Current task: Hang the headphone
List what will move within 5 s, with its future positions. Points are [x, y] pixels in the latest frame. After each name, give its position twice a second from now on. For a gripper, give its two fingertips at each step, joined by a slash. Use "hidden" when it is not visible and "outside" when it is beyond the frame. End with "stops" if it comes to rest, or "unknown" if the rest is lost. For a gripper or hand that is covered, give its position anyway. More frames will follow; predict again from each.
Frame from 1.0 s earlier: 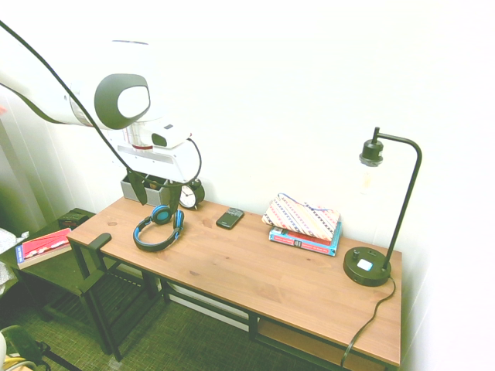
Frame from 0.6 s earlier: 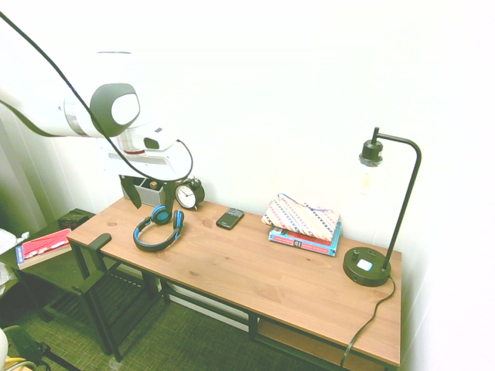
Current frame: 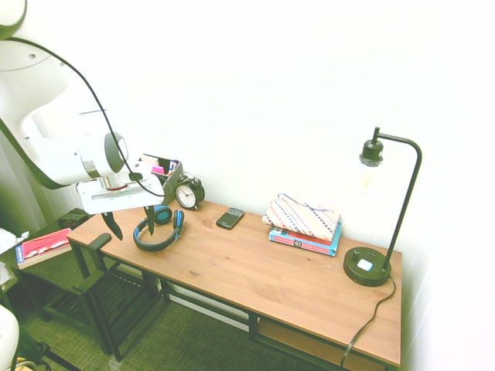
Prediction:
black and blue headphones: [159, 228] [159, 228] [159, 228] [158, 229] [159, 231] [150, 208] [131, 211] [106, 239] [81, 268] [81, 280] [84, 291]
gripper: [152, 231]/[123, 236] [160, 236]/[133, 241] [159, 238]/[132, 244] [147, 243]/[129, 247] [141, 246]/[134, 247] [127, 230]/[127, 230] [84, 206]/[84, 206] [42, 244]/[42, 244] [55, 259]/[55, 259] [63, 271]/[63, 271] [67, 279]/[67, 278]

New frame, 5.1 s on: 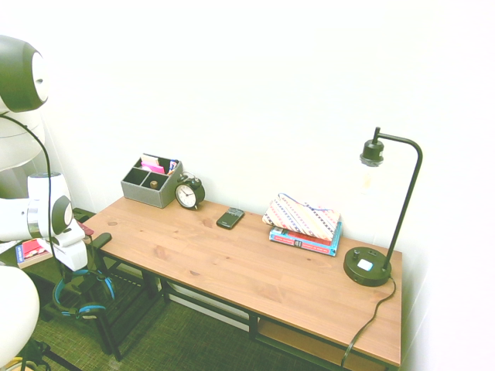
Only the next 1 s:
black and blue headphones: [84, 294] [92, 294] [94, 295]
gripper: [69, 279]/[69, 279] [73, 276]/[68, 272] [80, 244]/[65, 238]

